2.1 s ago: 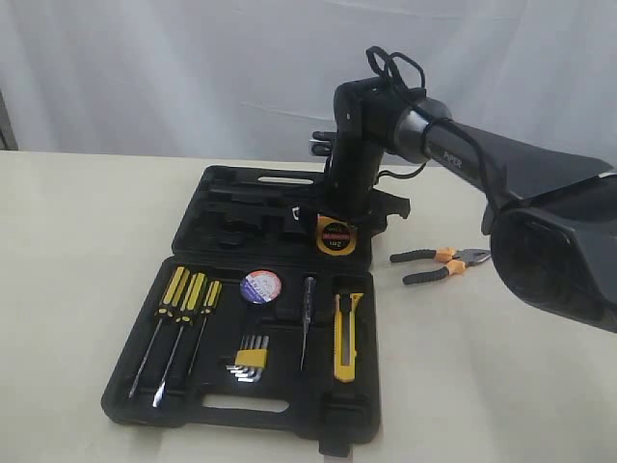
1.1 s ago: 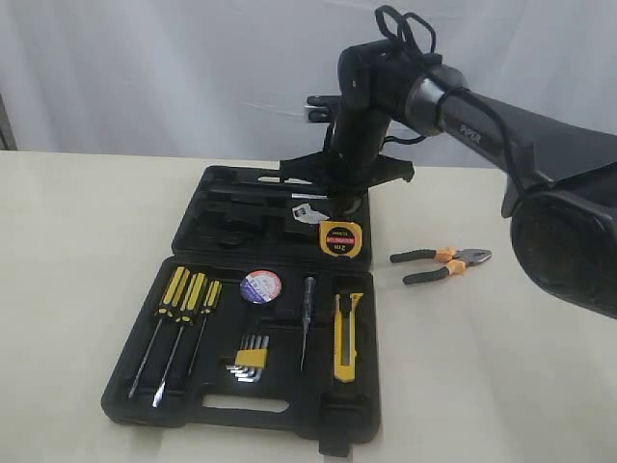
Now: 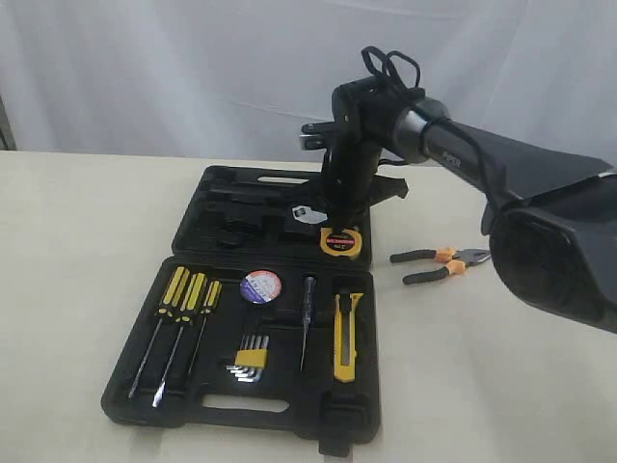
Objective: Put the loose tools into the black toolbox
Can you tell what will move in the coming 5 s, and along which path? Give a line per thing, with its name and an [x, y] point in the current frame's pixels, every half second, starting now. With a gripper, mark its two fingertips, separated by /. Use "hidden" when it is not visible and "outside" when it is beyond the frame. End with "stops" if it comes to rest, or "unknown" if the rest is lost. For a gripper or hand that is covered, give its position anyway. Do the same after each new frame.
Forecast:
robot's right gripper: [336, 225]/[336, 225] [339, 201]/[339, 201] [378, 176]/[378, 176] [478, 205]/[479, 205] [486, 179]/[486, 179] [487, 178]/[487, 178] [504, 192]/[504, 192] [490, 240]/[490, 240] [478, 242]/[477, 202] [476, 246]/[477, 207] [478, 266]/[463, 229]

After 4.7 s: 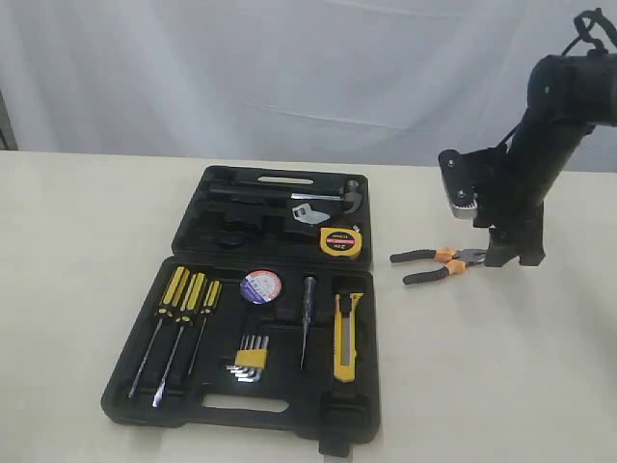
orange and black pliers: [443, 263] [443, 263] [442, 263] [441, 264] [440, 264] [444, 210] [351, 197] [284, 202] [244, 210] [241, 223] [244, 227]
robot's right gripper: [491, 262]/[480, 224] [473, 269]/[457, 233] [465, 272]/[449, 240] [463, 280]/[446, 249] [454, 278]/[443, 252] [461, 225]/[461, 198] [359, 211]/[367, 182] [264, 221]/[276, 189] [249, 226]/[264, 195] [245, 236]/[261, 206] [251, 249]/[260, 216]

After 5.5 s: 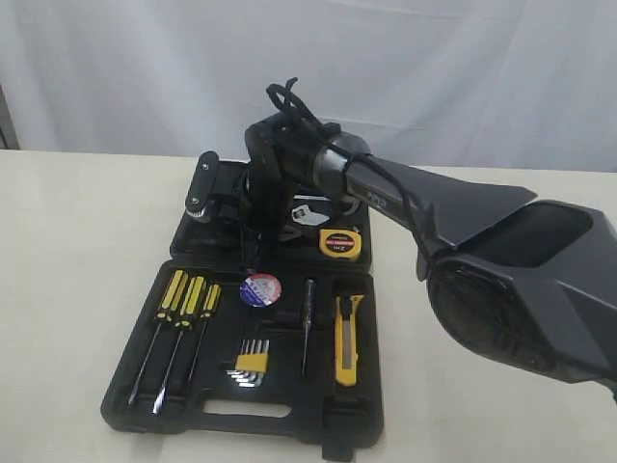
orange and black pliers: [248, 231] [251, 239] [253, 243] [253, 243] [253, 243] hidden hidden hidden hidden [253, 243] [253, 243]
robot's right gripper: [249, 252]/[259, 219] [251, 253]/[265, 220] [268, 225]/[268, 225] [307, 214]/[307, 214] [310, 269]/[310, 268] [194, 381]/[194, 381] [131, 424]/[131, 423] [217, 401]/[217, 401] outside outside/[226, 438] outside/[231, 415]

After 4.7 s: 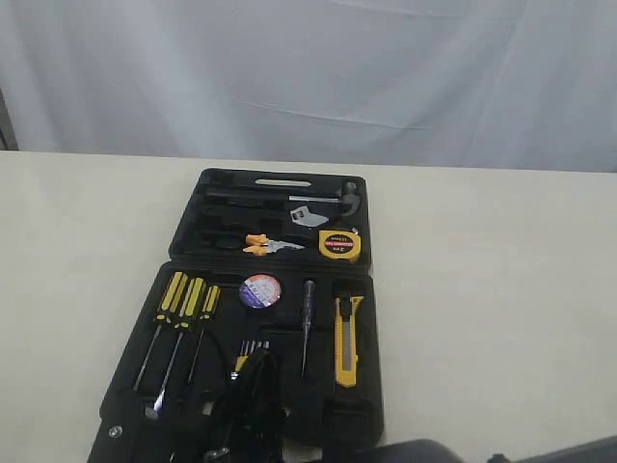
yellow tape measure: [339, 245] [339, 245] [339, 245] [339, 245] [341, 254] [350, 287] [357, 307] hidden hidden hidden hidden
orange and black pliers: [253, 243] [253, 243] [253, 243] [252, 243] [252, 250] [252, 279] hidden hidden hidden hidden hidden
black toolbox: [256, 314] [256, 314] [256, 314] [256, 314] [253, 312] [253, 316] [262, 300] [301, 244] [309, 223] [310, 255] [314, 296]
robot's right gripper: outside/[238, 418] outside/[225, 405] [225, 461]/[245, 397] [240, 440]/[248, 411] [231, 426]/[240, 397] [219, 449]/[227, 418] [215, 354]/[221, 332] [293, 181]/[300, 169] [298, 149]/[305, 142] [354, 231]/[362, 224] [359, 254]/[380, 236]

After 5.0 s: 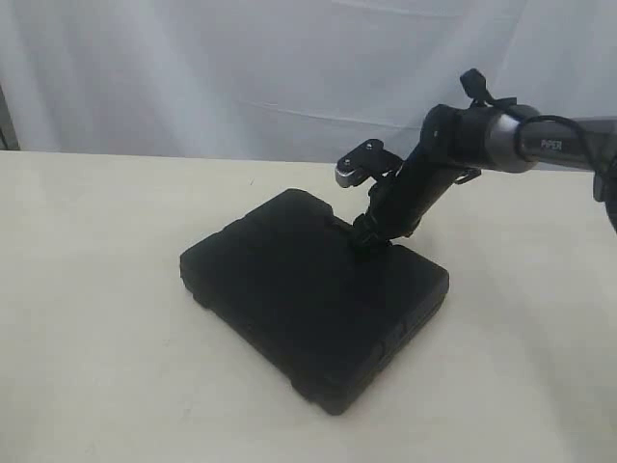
robot's right gripper: [359, 254]/[380, 236] [359, 251]/[386, 231] [345, 217]/[375, 200] [342, 214]/[373, 198] [353, 157]/[390, 142] [425, 135]/[471, 124] [470, 180]/[497, 181] [460, 155]/[460, 155] [566, 141]/[566, 141] outside outside

